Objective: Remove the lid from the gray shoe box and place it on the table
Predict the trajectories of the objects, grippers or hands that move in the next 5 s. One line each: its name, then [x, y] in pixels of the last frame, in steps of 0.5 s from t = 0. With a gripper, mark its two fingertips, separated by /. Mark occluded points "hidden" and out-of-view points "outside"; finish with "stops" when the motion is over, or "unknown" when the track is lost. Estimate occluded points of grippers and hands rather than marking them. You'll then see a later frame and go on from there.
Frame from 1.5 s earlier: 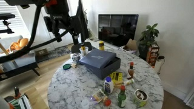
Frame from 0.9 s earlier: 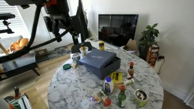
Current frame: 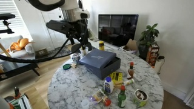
gripper: [84, 49]/[74, 45] [86, 54]/[76, 50] [90, 59]/[81, 52] [98, 60]/[90, 53] [106, 61]/[99, 55] [112, 62]/[105, 56] [112, 63]/[105, 57] [112, 62]/[105, 56] [110, 65]/[104, 58] [107, 63]/[104, 60] [104, 60]/[103, 59]

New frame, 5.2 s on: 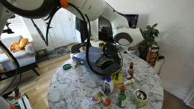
gray shoe box lid: [91, 55] [82, 48] [79, 52] [77, 56] [78, 65] [80, 71] [78, 75] [75, 76] [74, 77] [74, 79] [75, 80]
gripper: [102, 57]/[102, 56] [94, 47]/[94, 47] [84, 45]/[84, 45] [78, 49]/[78, 49] [80, 53]/[80, 53] [79, 57]/[79, 57] [78, 59]/[78, 59] [74, 60]/[74, 60] [72, 62]/[72, 63] [71, 64]/[70, 65] [71, 63]/[69, 65]

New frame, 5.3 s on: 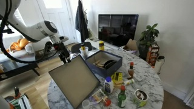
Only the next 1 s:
gray shoe box lid: [75, 81] [76, 87] [76, 87]
gripper: [70, 62]/[67, 64] [69, 61]/[65, 61] [70, 57]/[64, 56]

